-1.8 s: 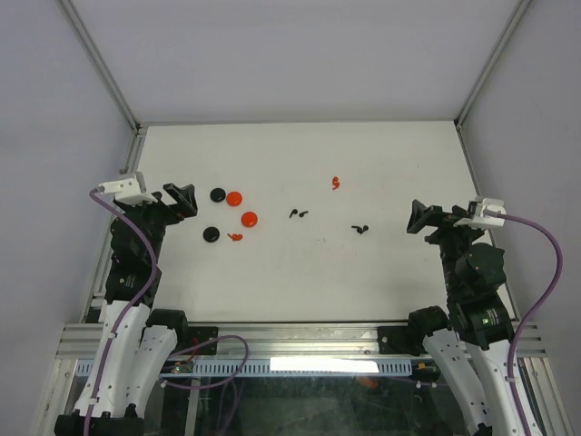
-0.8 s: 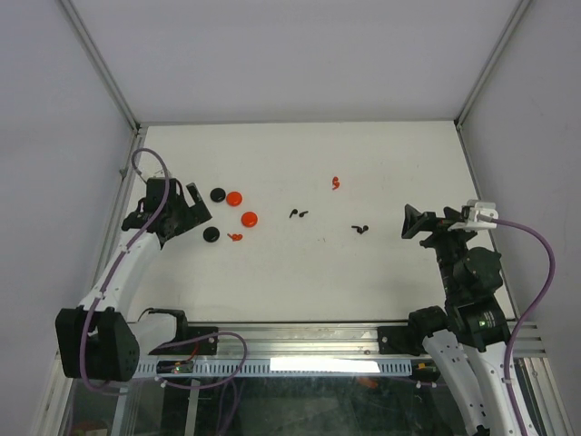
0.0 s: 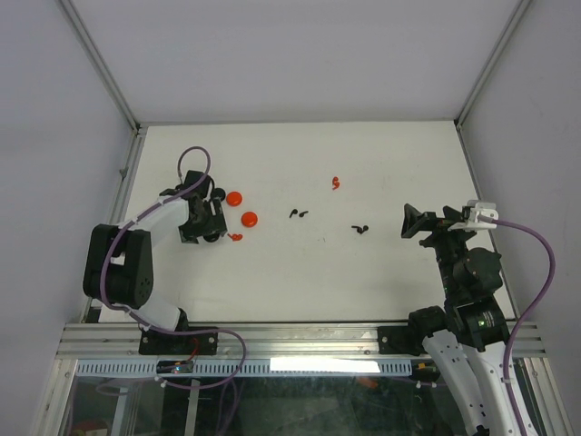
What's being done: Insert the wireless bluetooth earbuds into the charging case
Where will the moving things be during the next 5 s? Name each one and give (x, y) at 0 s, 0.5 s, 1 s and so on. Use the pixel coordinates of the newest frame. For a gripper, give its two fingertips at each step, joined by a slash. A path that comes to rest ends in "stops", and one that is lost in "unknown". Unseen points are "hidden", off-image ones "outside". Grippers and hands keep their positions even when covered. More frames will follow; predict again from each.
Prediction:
black round charging case: (211, 234) (210, 234) (216, 225) hidden hidden hidden (301, 209) (303, 210) (306, 208) (303, 203) (301, 202)
robot's left gripper: (197, 242)/(221, 235) (202, 239)/(219, 235) (210, 227)/(225, 226) (238, 201)/(252, 209) (274, 198)/(281, 214) (292, 203)/(294, 222) (298, 208)/(298, 226) (295, 200)/(299, 227) (276, 190)/(293, 212) (288, 192)/(295, 204) (294, 197)/(296, 201)
robot's right gripper: (407, 204)/(444, 205) (406, 204)/(442, 205) (383, 205)/(416, 201) (345, 211)/(368, 202) (323, 203)/(339, 198) (301, 212)/(312, 208) (292, 214)/(298, 212) (298, 212)/(300, 211) (306, 205)/(308, 203) (304, 198)/(305, 196) (300, 199)/(301, 196)

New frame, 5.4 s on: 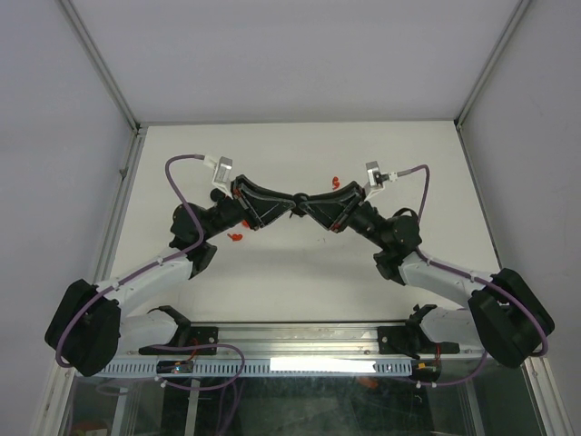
black round charging case: (300, 203) (296, 205) (291, 210) (289, 216) (289, 218) (291, 216) (292, 212) (289, 207) stops
robot's left gripper: (294, 198)/(295, 201) (290, 198)/(292, 203) (288, 199)/(290, 205) (287, 207)/(288, 212) (288, 209)/(289, 215) (281, 202)/(284, 213) (268, 194)/(281, 212) (275, 195)/(284, 212) (278, 196)/(284, 213) (284, 204)/(285, 211) (284, 209)/(285, 213)
robot's right gripper: (299, 201)/(300, 198) (294, 213)/(299, 199) (301, 214)/(305, 192) (295, 218)/(296, 201) (290, 219)/(290, 210) (292, 216)/(292, 212) (295, 210)/(296, 207) (291, 203)/(292, 200) (289, 204)/(290, 200) (287, 205)/(287, 201) (285, 210)/(286, 203)

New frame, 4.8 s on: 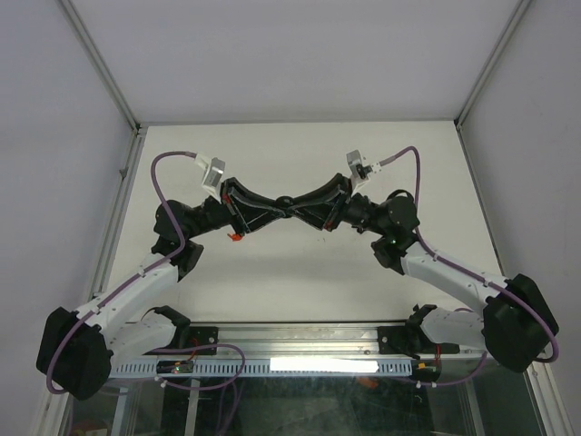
black round charging case: (284, 206) (284, 213) (286, 220) (285, 226) (280, 214) (266, 202) (256, 202) stops
robot's left gripper: (285, 207)/(285, 210) (283, 212)/(284, 217) (285, 219)/(285, 224) (283, 230)/(283, 236) (280, 218)/(282, 223) (264, 203)/(268, 206) (252, 205)/(256, 208) stops
robot's right gripper: (286, 207)/(287, 202) (283, 213)/(286, 192) (283, 221)/(287, 199) (287, 217)/(291, 196) (286, 212)/(293, 191) (311, 211)/(335, 201) (338, 216)/(360, 214) (342, 225)/(360, 224) (340, 231)/(354, 229) (335, 225)/(350, 221) (335, 226)/(348, 221)

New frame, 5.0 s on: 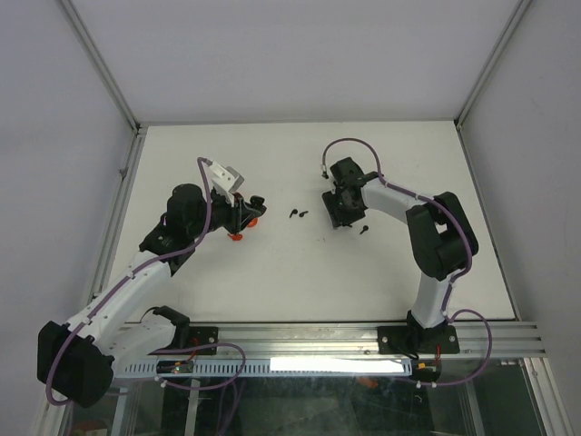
black round charging case: (257, 206) (260, 209) (262, 209) (264, 203) (267, 195) (266, 197) (264, 198) stops
black earbud: (348, 225) (346, 227) (341, 225) (336, 221) hidden hidden hidden hidden hidden hidden hidden
robot's left gripper: (255, 208)/(259, 212) (257, 210)/(260, 213) (262, 214)/(265, 218) (258, 206)/(261, 211) (264, 198)/(268, 203) (269, 197)/(271, 202) (264, 199)/(267, 205) (261, 200)/(264, 206) stops
robot's right gripper: (335, 227)/(347, 222) (336, 228)/(345, 225) (339, 228)/(342, 226) (322, 207)/(325, 206) (310, 187)/(313, 186) (287, 184)/(289, 184) (266, 195)/(268, 194) (266, 193)/(268, 191) (262, 196)/(265, 195) (263, 196)/(265, 195) (266, 196)/(276, 192)

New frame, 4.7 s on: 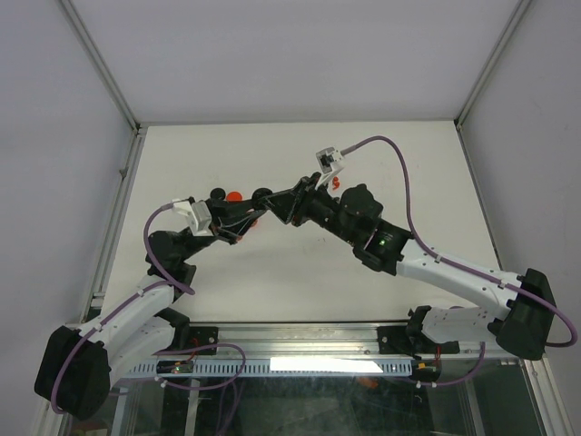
robot's right gripper: (263, 197)/(269, 194) (268, 198)/(282, 192) (320, 198)/(339, 196) (364, 220)/(382, 223) (362, 225)/(374, 227) (361, 226)/(369, 228) (358, 226)/(366, 226) (358, 227)/(362, 227) (342, 205)/(345, 205) (302, 183)/(306, 181) (267, 189)/(270, 186)

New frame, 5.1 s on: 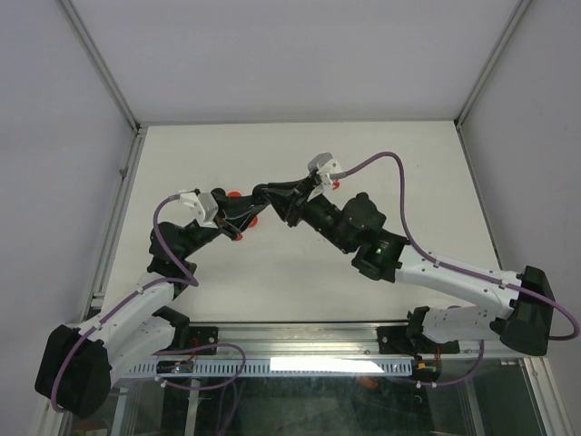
black round charging case: (261, 194) (261, 195) (261, 195) (262, 195) (266, 200) (271, 206) (275, 214) (278, 215) (288, 216) (307, 233) (324, 248)
robot's left gripper: (261, 197)/(264, 203) (261, 197)/(264, 203) (261, 198)/(265, 203) (261, 198)/(265, 203) (262, 198)/(265, 204) (269, 206)/(271, 211) (276, 218)/(277, 224) (276, 213)/(278, 219) (279, 207)/(280, 212) (297, 216)/(300, 217) (326, 251)/(329, 251)
robot's right gripper: (263, 188)/(267, 185) (257, 190)/(260, 187) (256, 191)/(259, 188) (256, 193)/(260, 190) (258, 198)/(266, 191) (271, 189)/(290, 166) (272, 219)/(279, 196) (274, 230)/(276, 208) (287, 219)/(297, 195) (332, 211)/(359, 197) (351, 219)/(380, 209)

